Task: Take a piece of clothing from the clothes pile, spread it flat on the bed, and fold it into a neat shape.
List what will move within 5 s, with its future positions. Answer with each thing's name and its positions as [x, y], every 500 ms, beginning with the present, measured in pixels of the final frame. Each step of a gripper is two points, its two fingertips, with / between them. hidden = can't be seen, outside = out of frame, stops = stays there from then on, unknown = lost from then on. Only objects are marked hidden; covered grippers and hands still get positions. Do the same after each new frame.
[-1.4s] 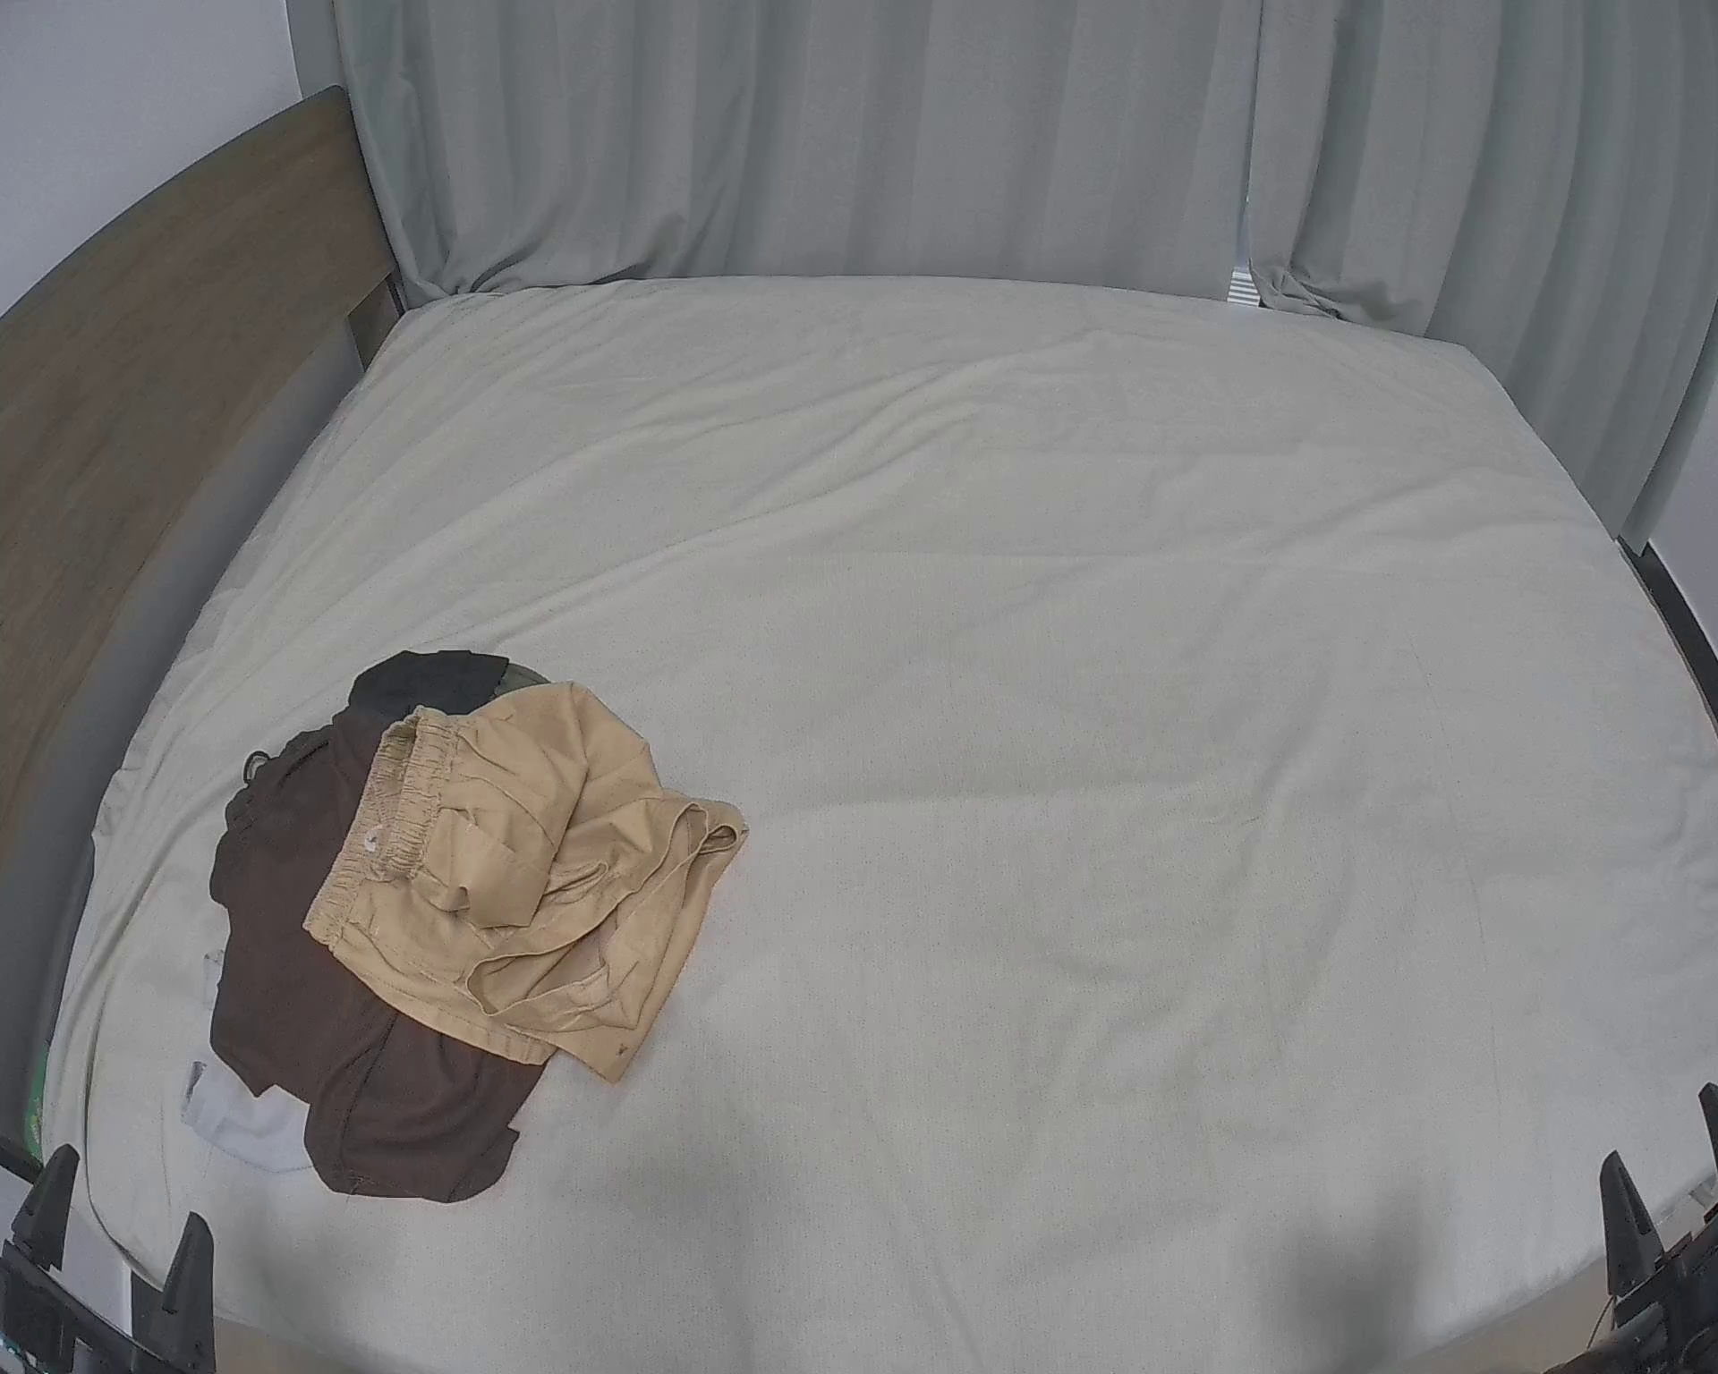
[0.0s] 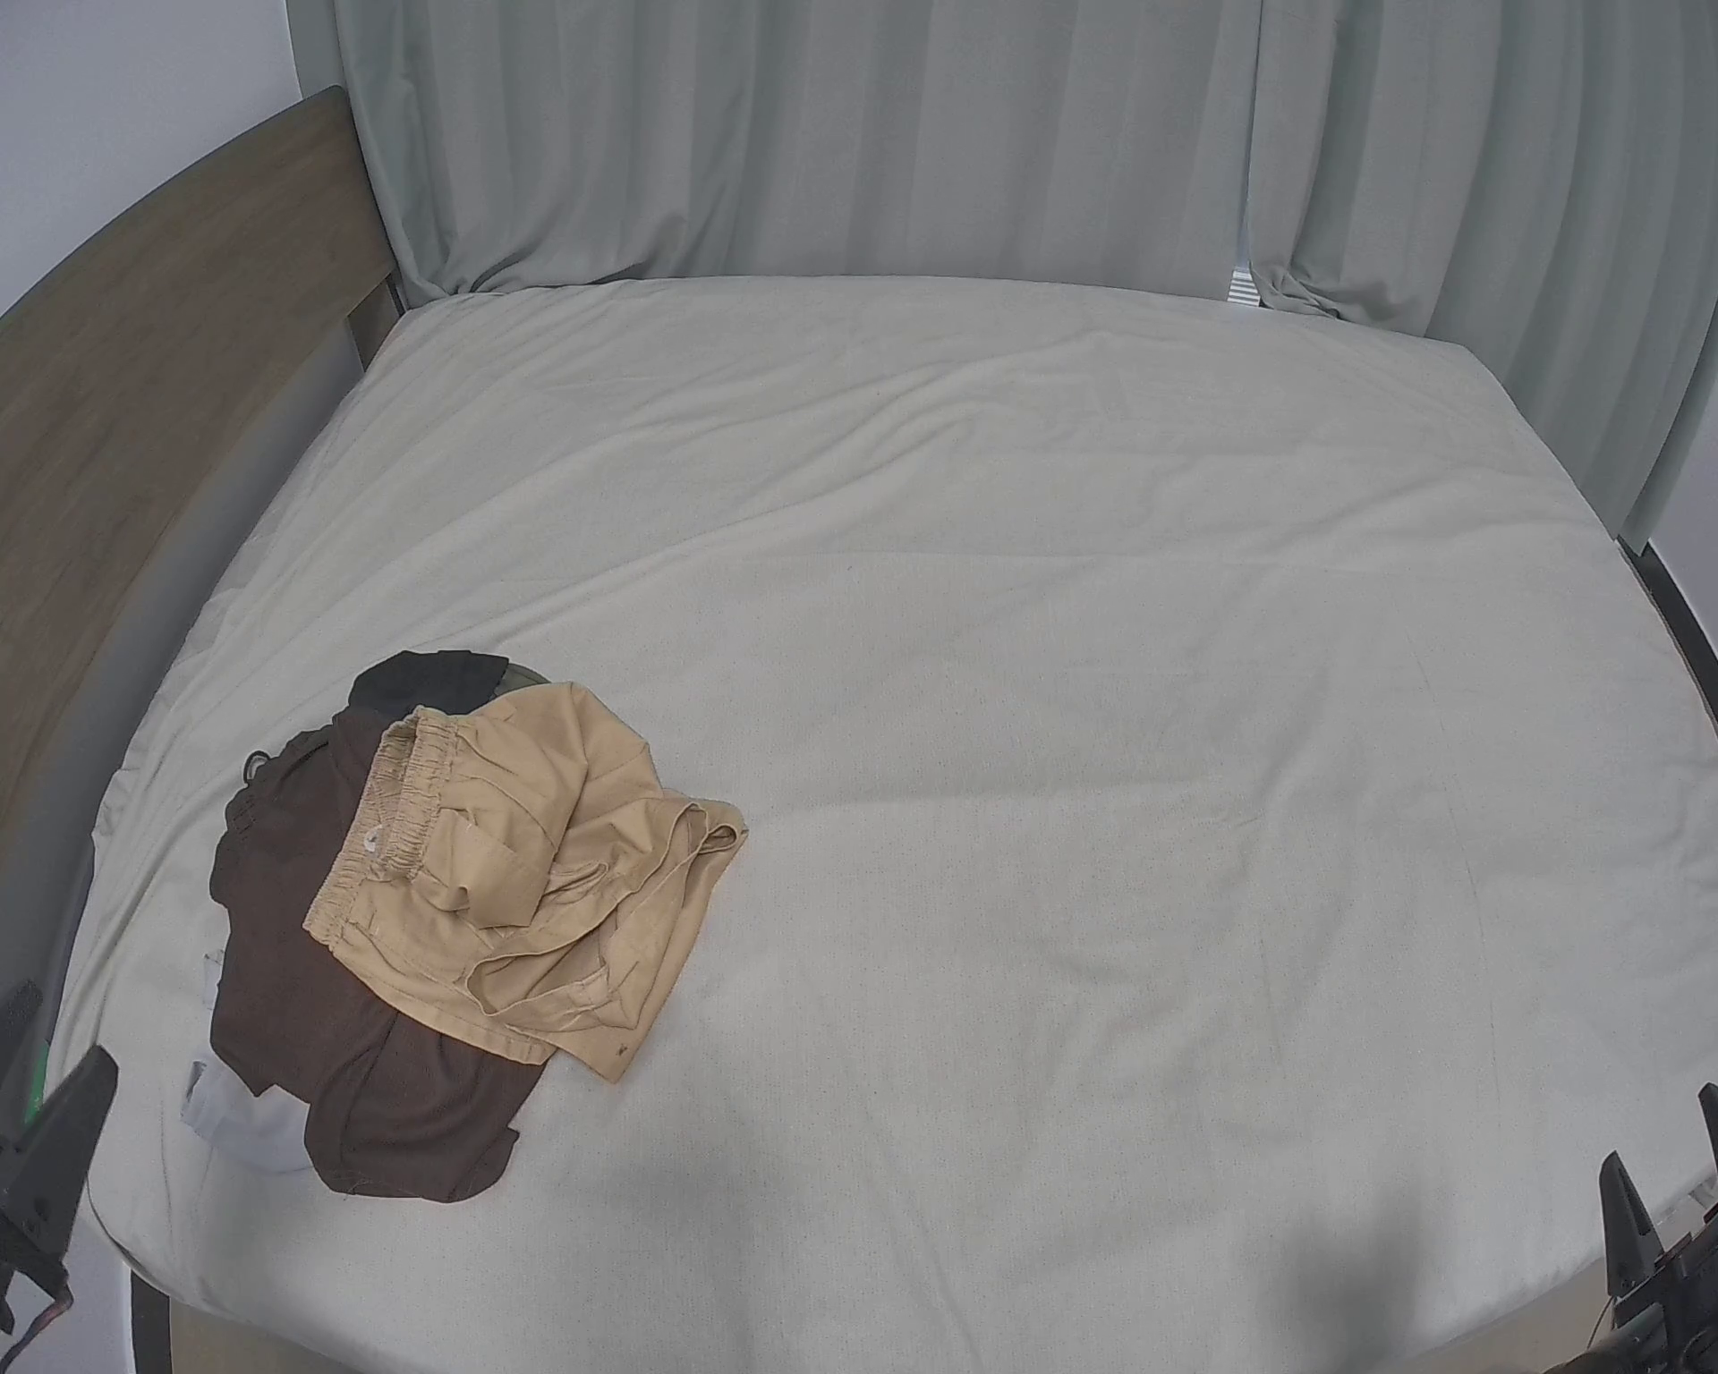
robot's left gripper: [32, 986]/[100, 1056] [111, 912]/[174, 953] [171, 882]/[246, 902] [193, 829]/[257, 842] [242, 798]/[304, 796] [289, 772]/[357, 768] [329, 757]/[398, 751] [360, 757]/[425, 750] [392, 771]/[455, 767] [430, 783]/[494, 781] [456, 793]/[503, 793]

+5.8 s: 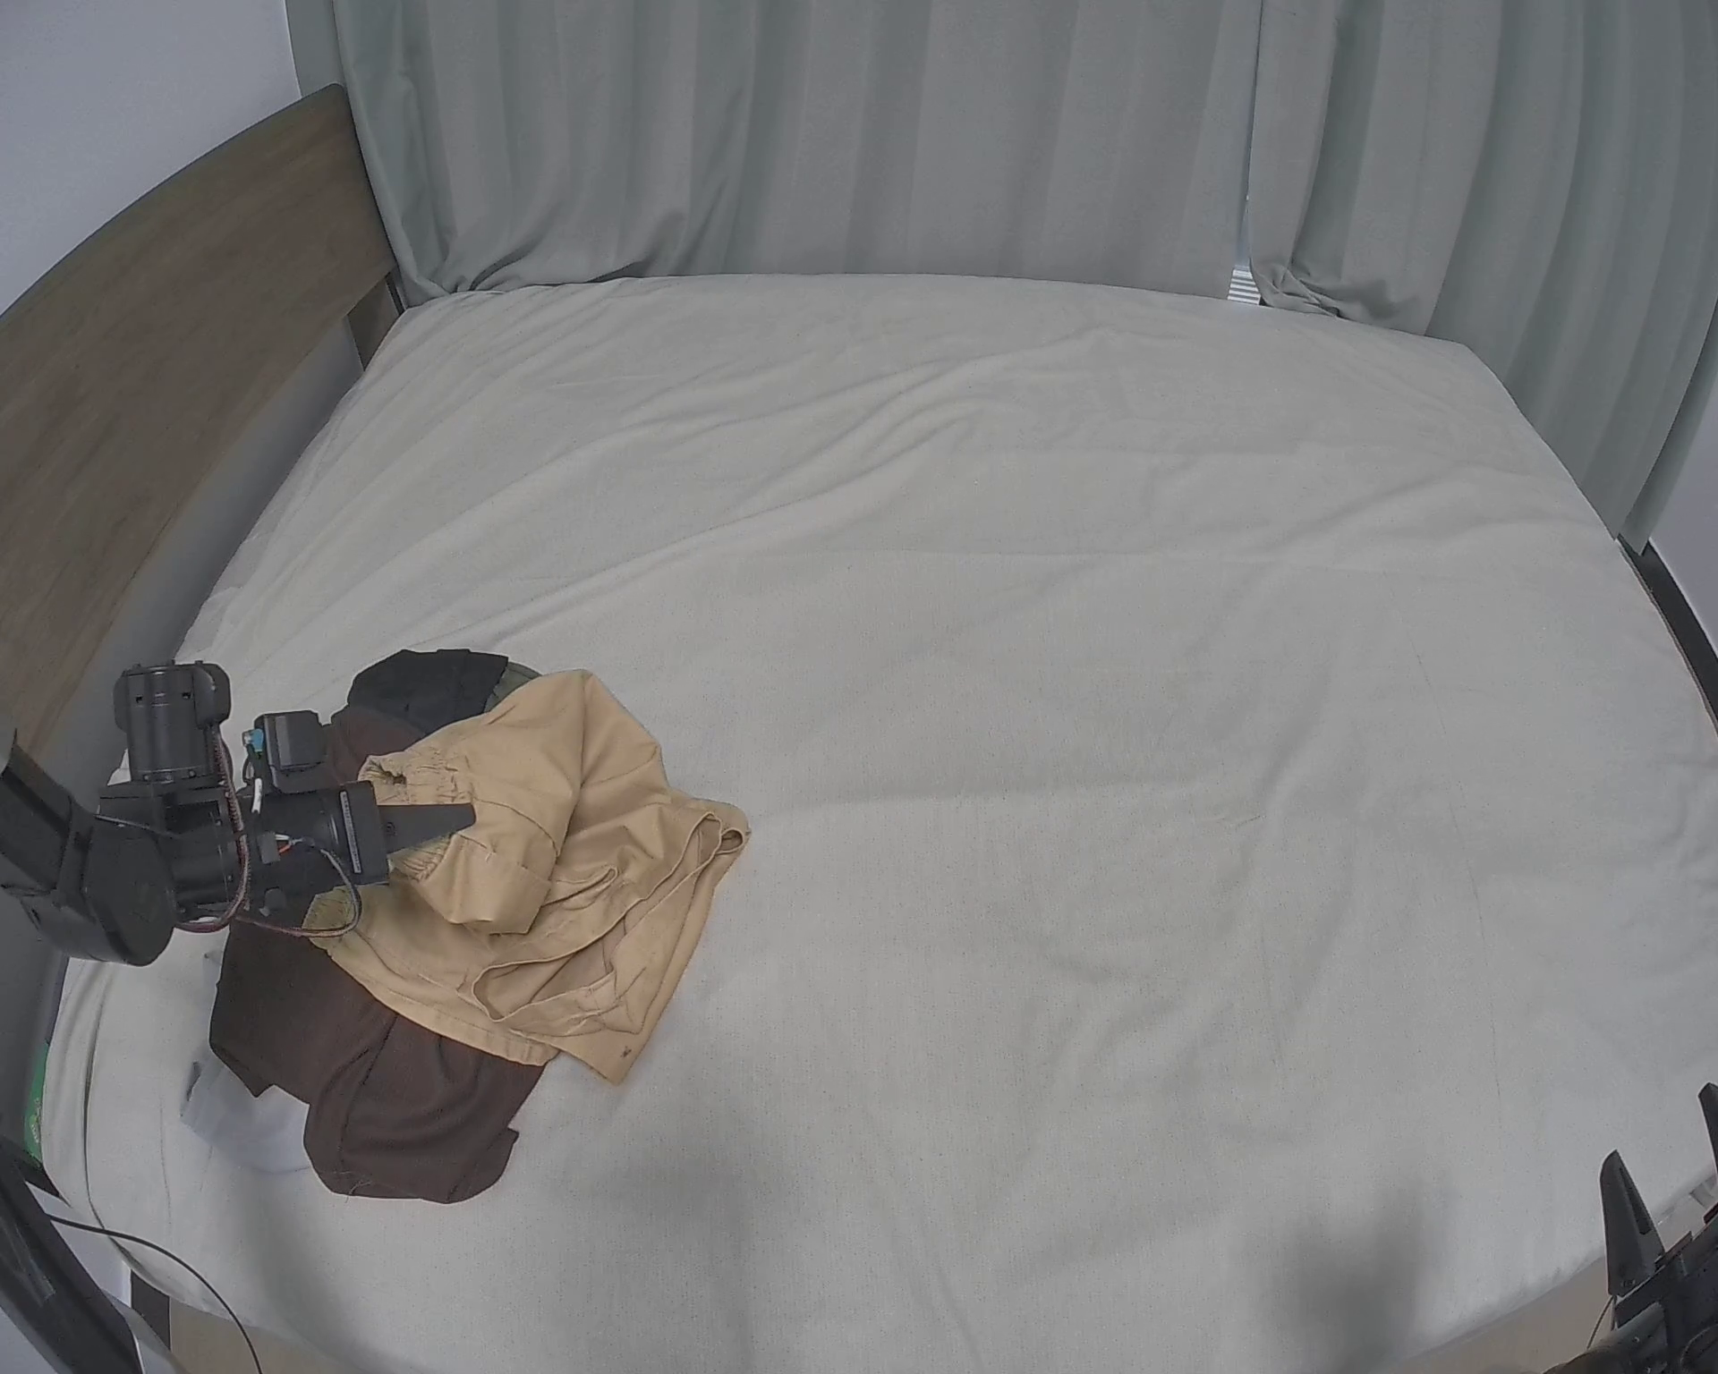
tan drawstring shorts: [529, 872] [534, 875] [543, 871] [562, 868] [598, 861] [647, 843] [716, 830] [795, 822] [894, 845] [1007, 889] [1210, 849]
robot's left gripper: [465, 812]/[469, 811] [456, 842]/[460, 842] [465, 751]/[469, 748] [522, 686]/[526, 681] [545, 580]/[548, 573] [590, 509]/[594, 501] [641, 450]/[644, 440] [786, 443]/[789, 431] [998, 470]/[1003, 458] [1227, 603]/[1234, 594] [1409, 450]/[1416, 438]

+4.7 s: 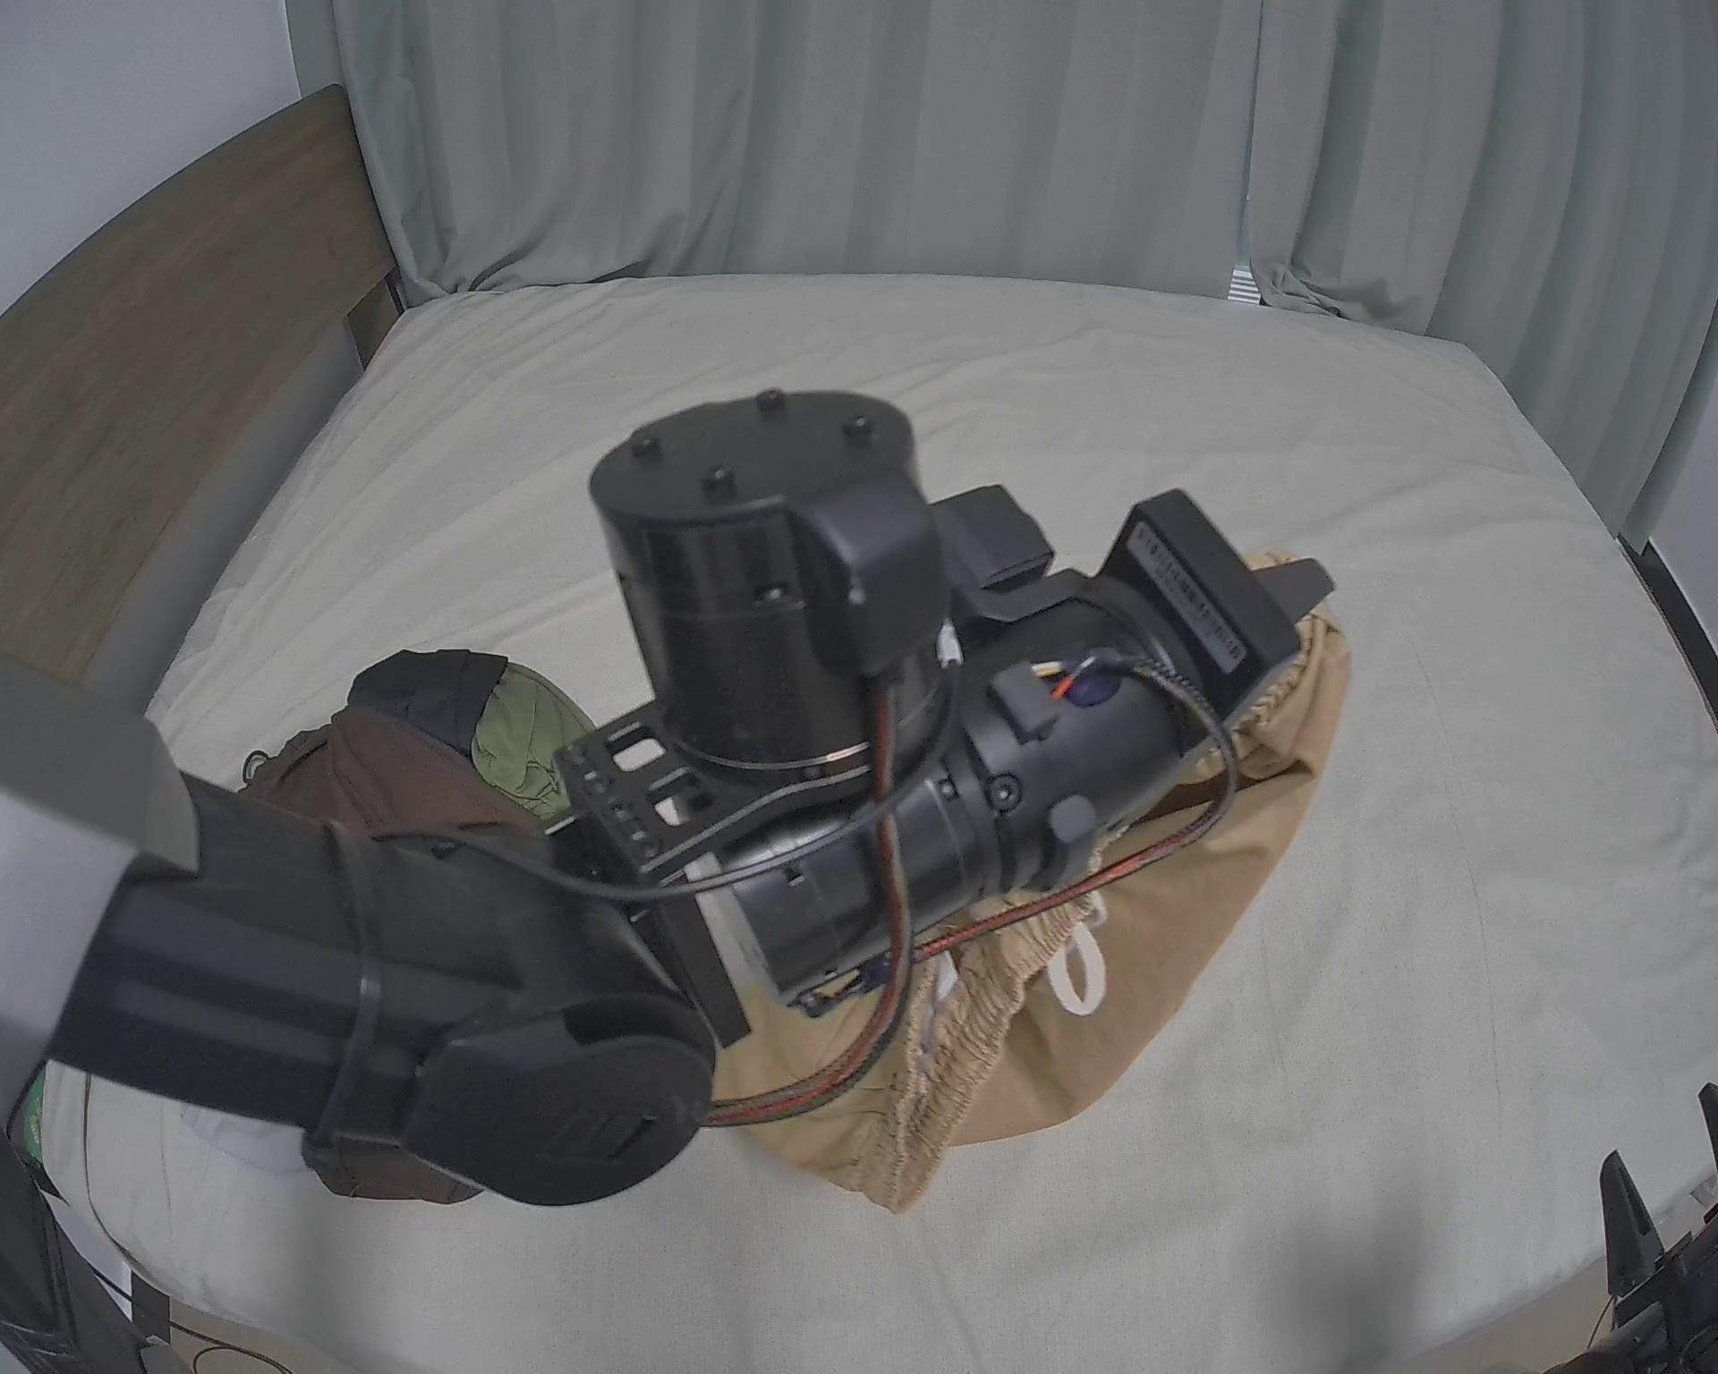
tan drawstring shorts: [1052, 907] [1315, 810] [1103, 867] [1047, 900] [1021, 937] [992, 938] [940, 949] [922, 960] stops
robot's left gripper: [1310, 581]/[1318, 571] [1414, 330]/[1419, 315] [1118, 524]/[1123, 512] [963, 636]/[968, 629] [876, 769]/[882, 767] [768, 761]/[774, 762] [664, 814]/[669, 818] [620, 887]/[624, 892] [632, 886]/[636, 891] [633, 867]/[638, 872] [650, 845]/[655, 849]
robot's right gripper: [1619, 1147]/[1709, 1083] [1619, 1147]/[1709, 1083] [1619, 1146]/[1709, 1083] [1619, 1147]/[1709, 1083] [1619, 1147]/[1709, 1083] [1619, 1147]/[1709, 1083] [1618, 1147]/[1709, 1083] [1617, 1148]/[1708, 1084] [1623, 1143]/[1713, 1078] outside [1612, 864]/[1645, 806]

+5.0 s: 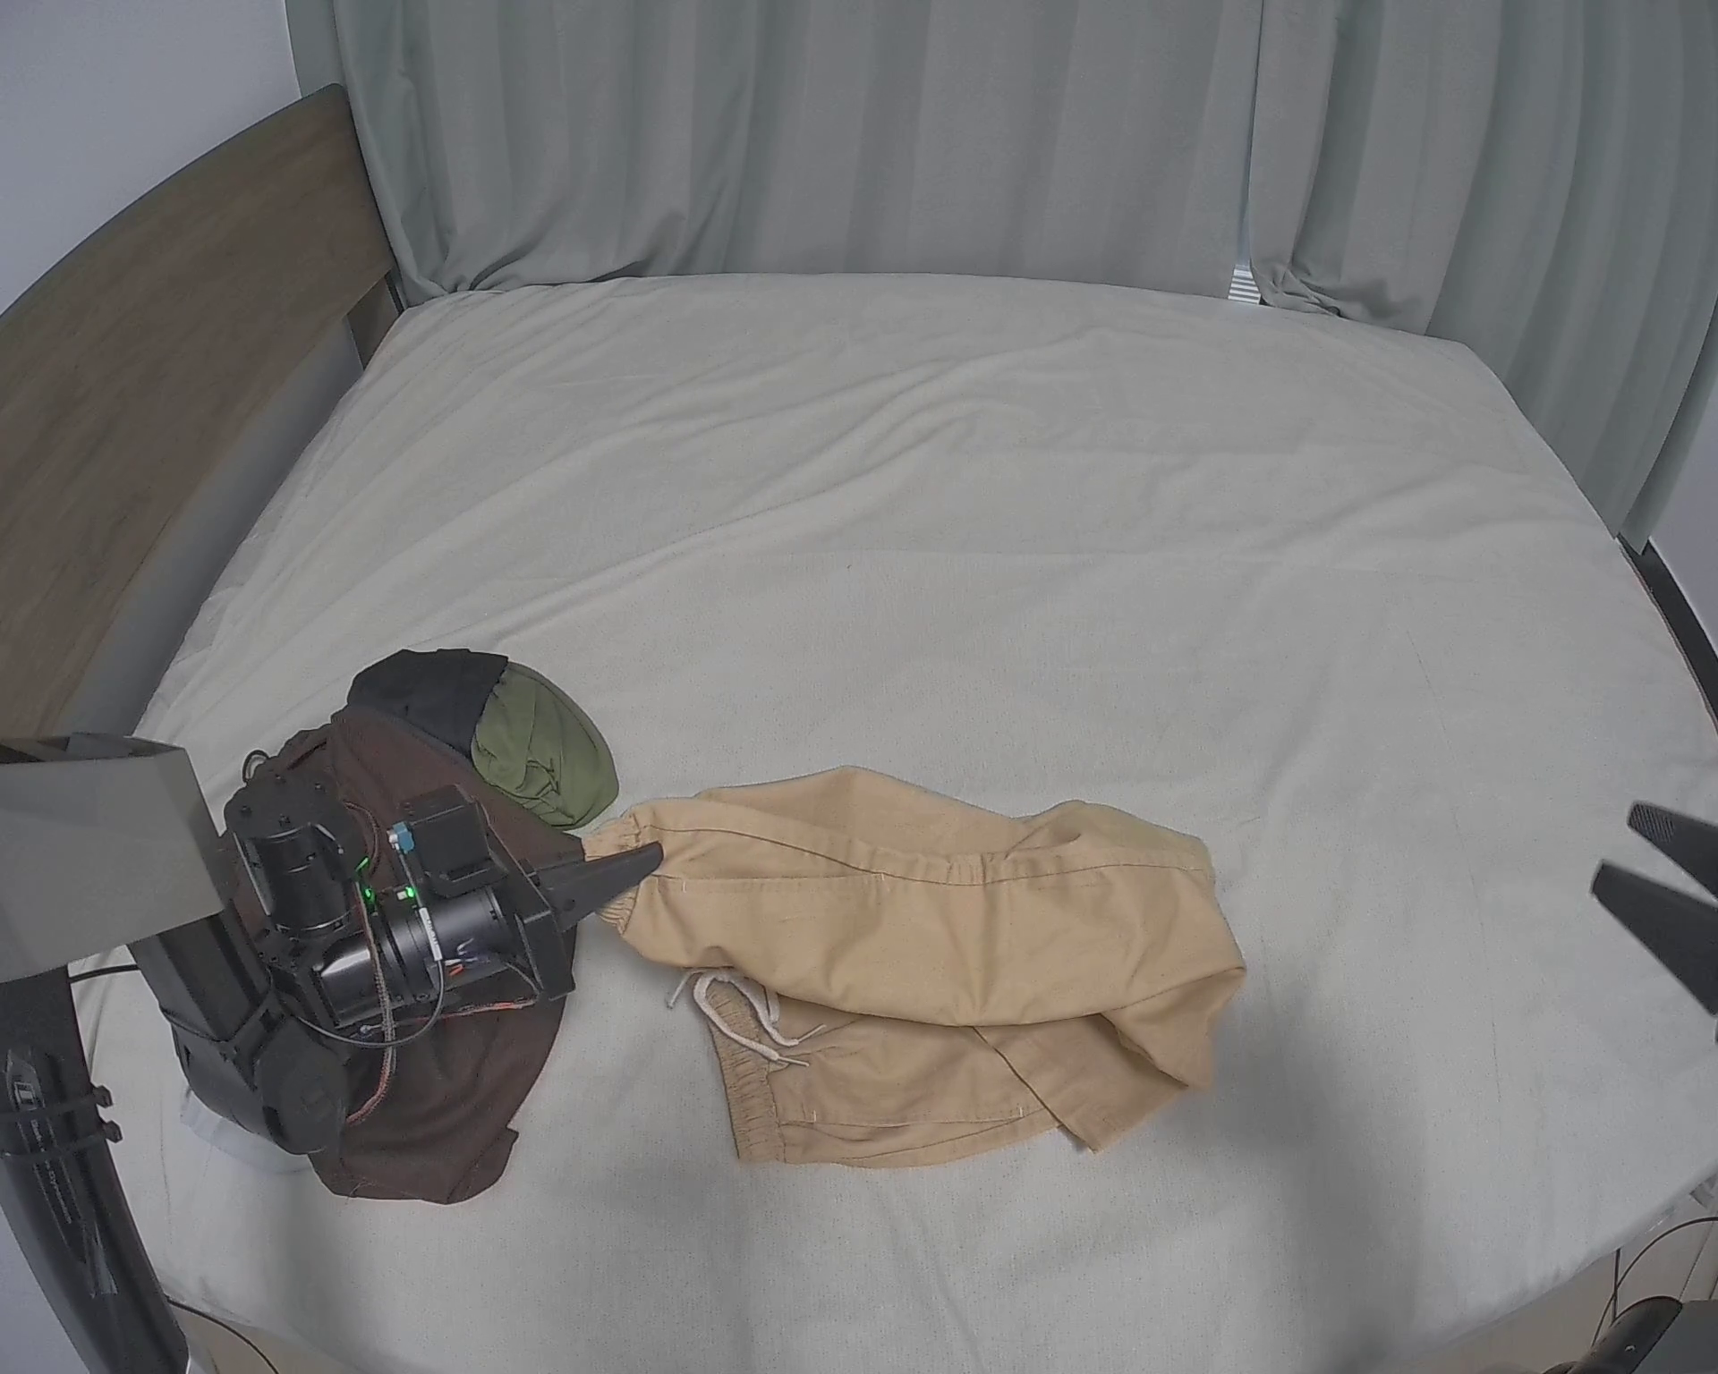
robot's left gripper: [650, 845]/[655, 849] [653, 843]/[658, 847] [644, 840]/[649, 844] [638, 838]/[643, 841] [623, 822]/[627, 825] [605, 805]/[609, 808] stops
robot's right gripper: [1612, 864]/[1645, 806] [1419, 670]/[1490, 663] [1315, 722]/[1386, 738] [1261, 817]/[1325, 847] [1229, 848]/[1287, 894] [1181, 920]/[1240, 966] [1156, 900]/[1205, 948] [1161, 885]/[1198, 930] [1152, 935]/[1168, 950] [1106, 1076]/[1109, 1076] [1082, 1101]/[1120, 1100]

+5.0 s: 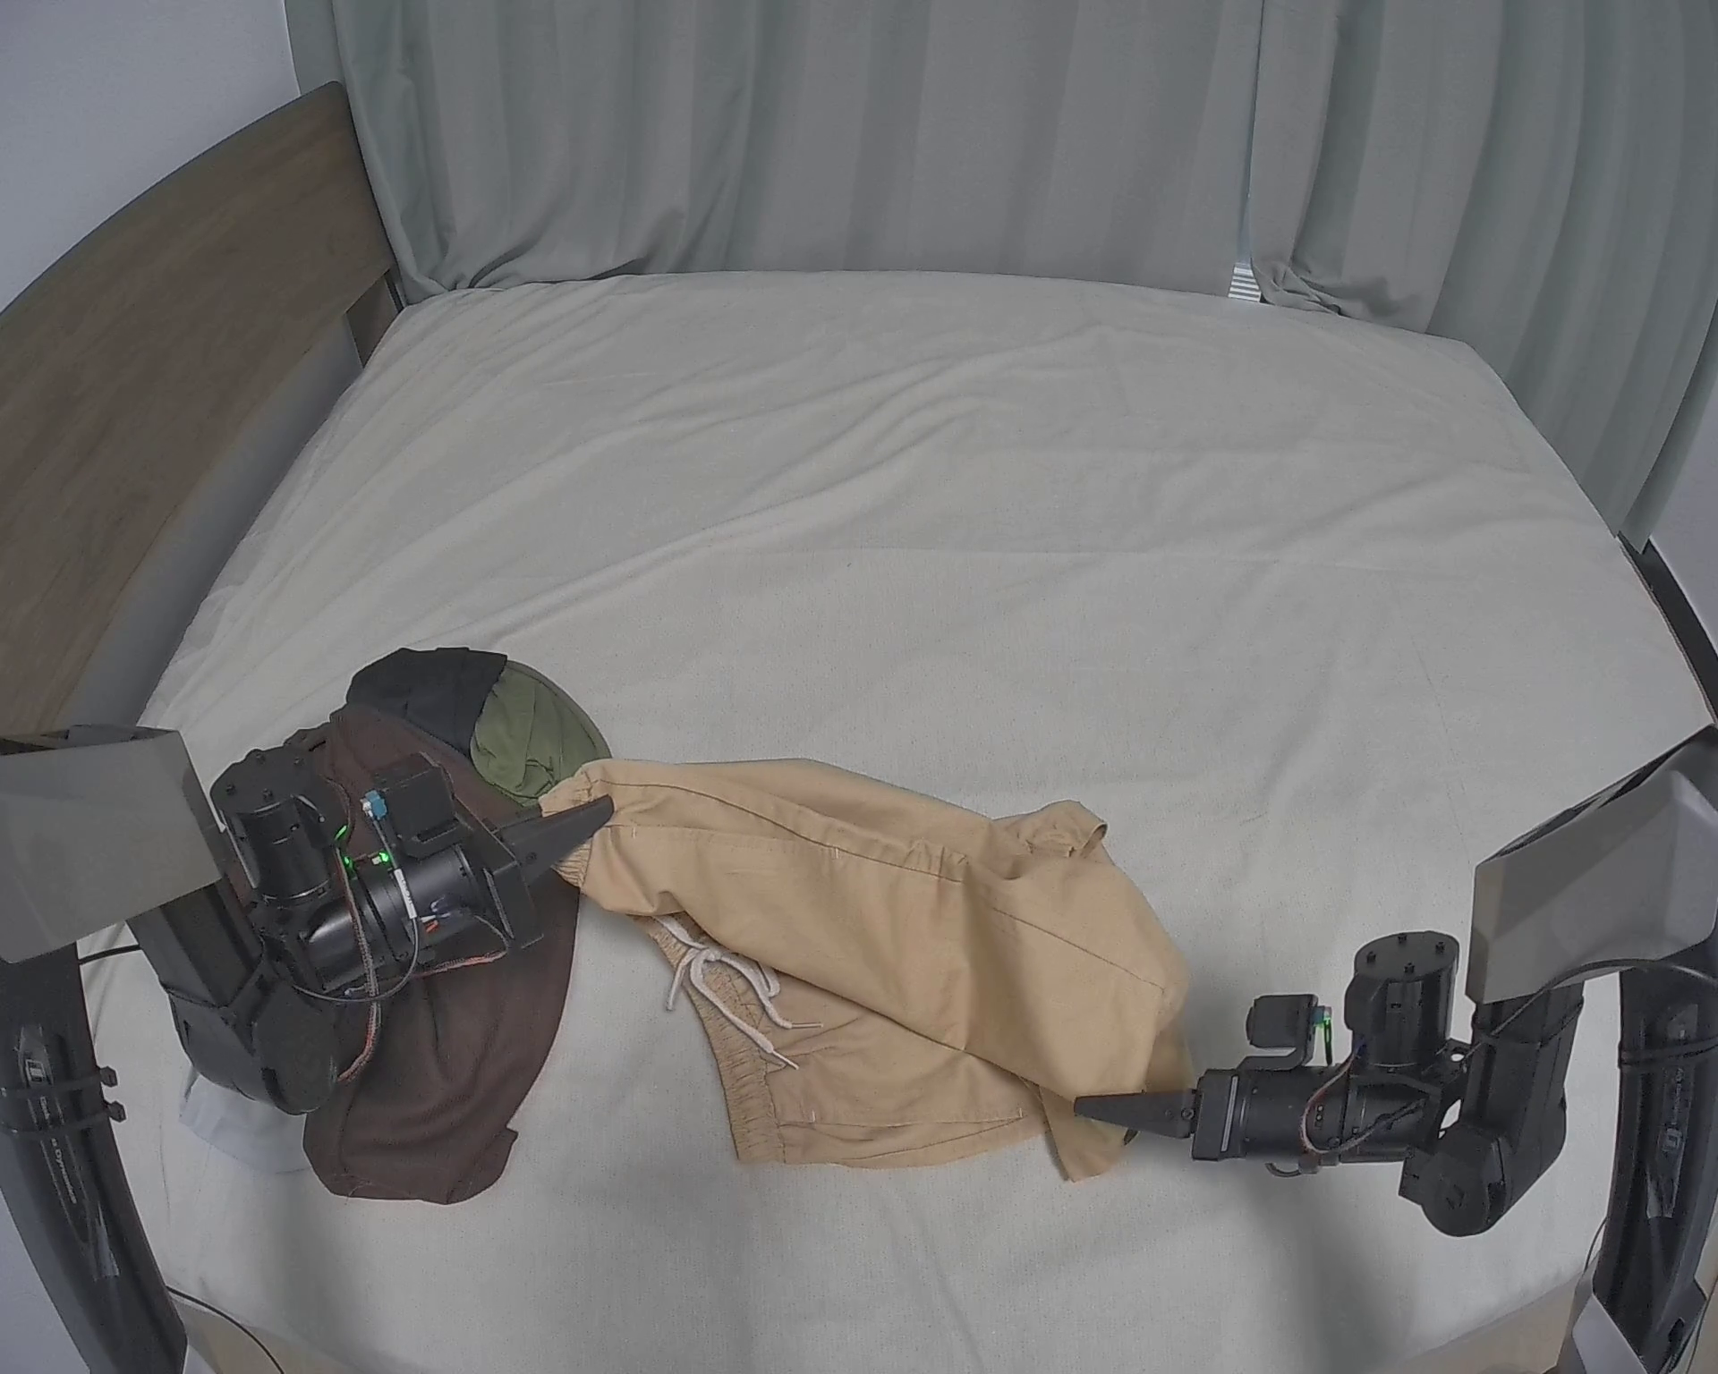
tan drawstring shorts: [891, 958] [894, 955] [894, 955] [896, 954] [899, 953] [899, 953] [897, 923] [896, 894] [894, 864] [902, 848] [910, 832]
robot's left gripper: [598, 798]/[603, 801] [600, 800]/[605, 803] [601, 800]/[606, 803] [601, 799]/[606, 803] [601, 799]/[606, 803] [602, 799]/[607, 802] [607, 777]/[611, 781] [594, 668]/[598, 671] [591, 618]/[596, 621] [584, 605]/[588, 608] [570, 604]/[575, 607]
robot's right gripper: [1082, 1101]/[1120, 1100] [1148, 967]/[1199, 981] [1146, 949]/[1196, 964] [1115, 942]/[1164, 957] [1104, 907]/[1151, 922] [1133, 907]/[1135, 908] [1153, 857]/[1155, 858] [1174, 803]/[1176, 804] [1208, 744]/[1209, 744] [1245, 693]/[1247, 694] [1285, 647]/[1286, 648]

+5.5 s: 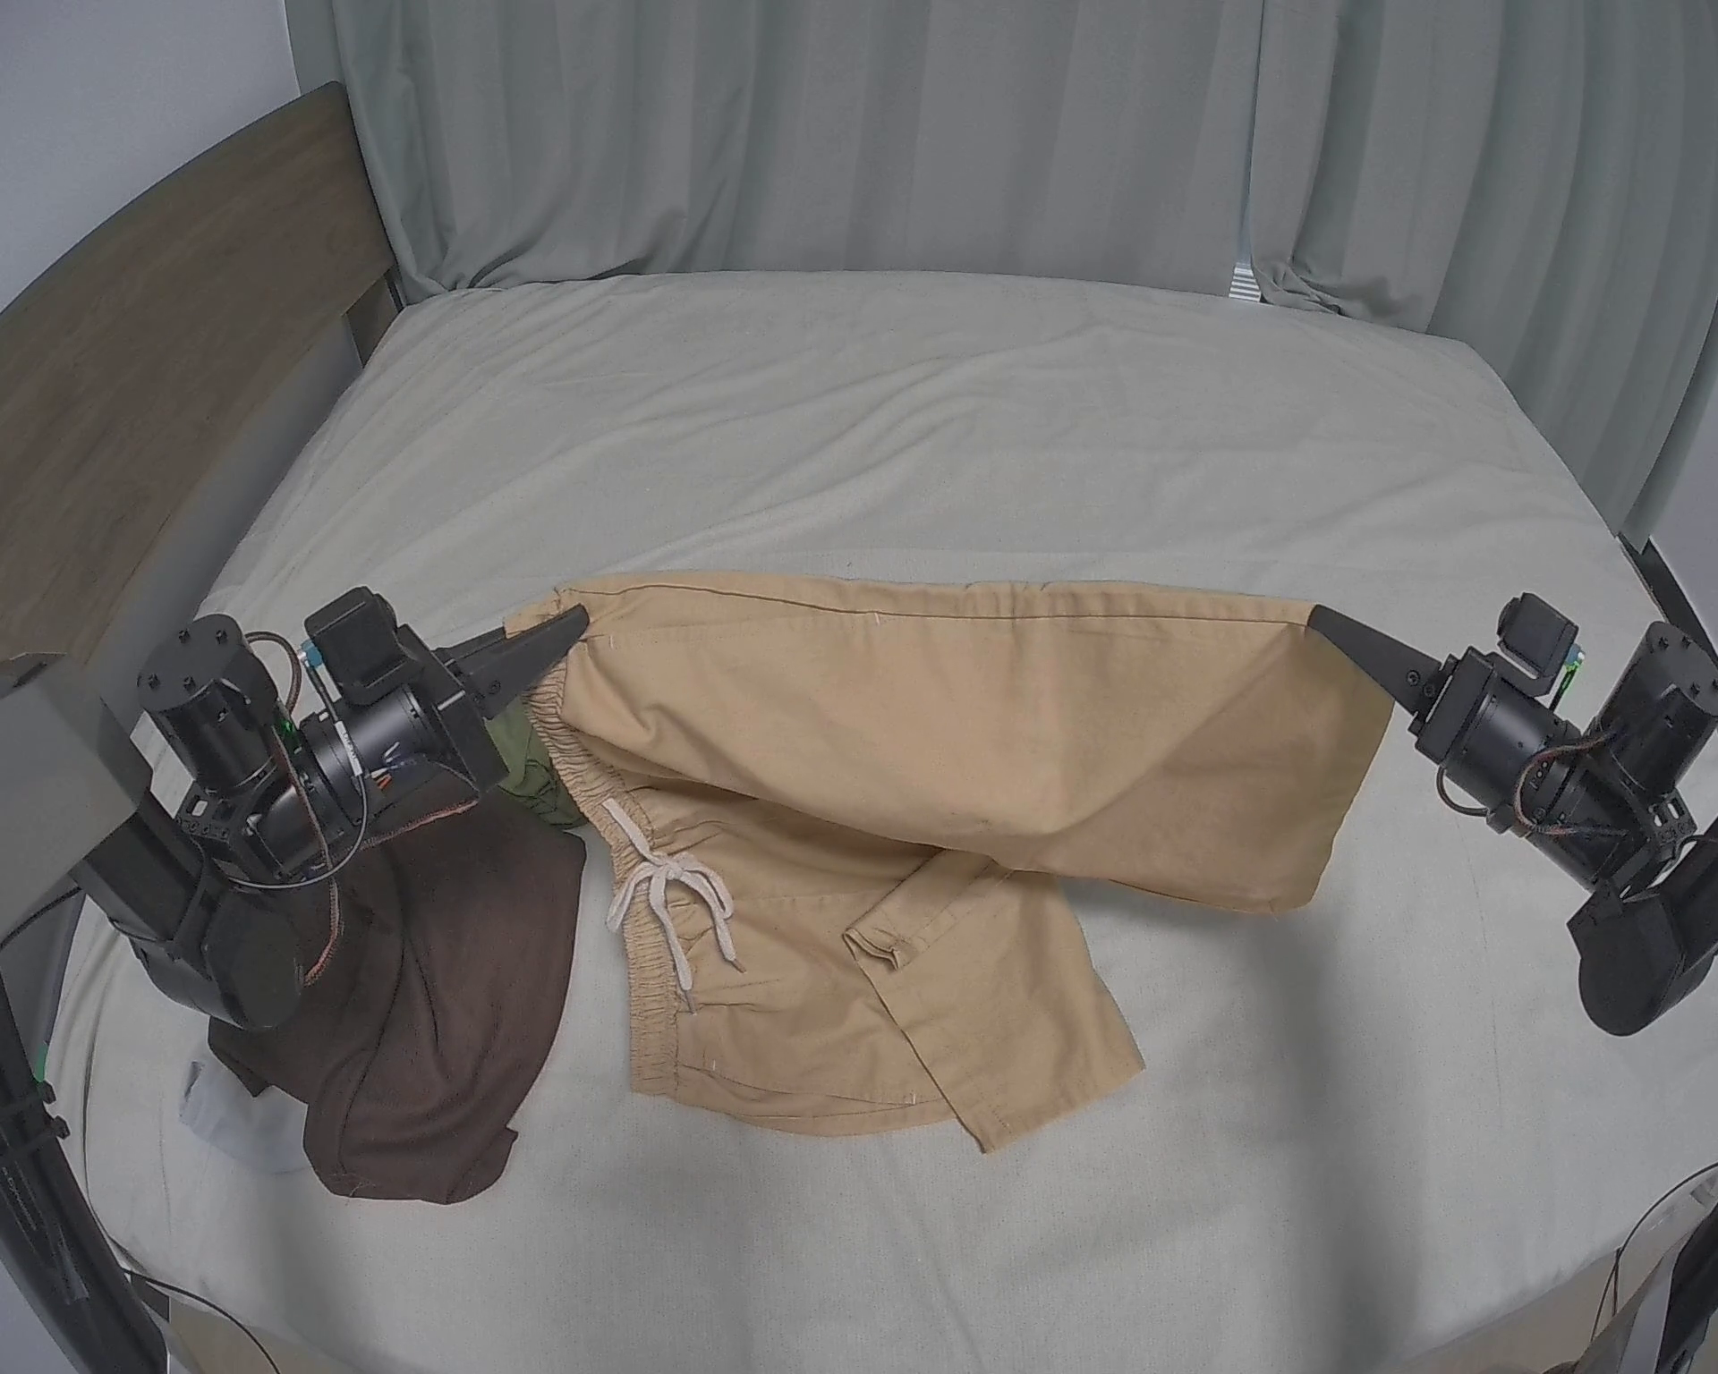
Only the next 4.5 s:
robot's left gripper: [572, 611]/[576, 613] [567, 612]/[571, 615] [562, 615]/[567, 618] [569, 644]/[573, 646] [574, 601]/[578, 603] [588, 609]/[593, 610] [593, 591]/[597, 591] [599, 606]/[603, 606] [590, 614]/[606, 612] [604, 658]/[659, 638]
robot's right gripper: [1321, 609]/[1322, 610] [1352, 587]/[1353, 588] [1359, 583]/[1360, 585] [1331, 564]/[1333, 565] [1289, 545]/[1291, 546] [1257, 543]/[1259, 544] [1233, 528]/[1234, 529] [1212, 532]/[1213, 533] [1202, 532]/[1204, 534] [1187, 520]/[1227, 540]

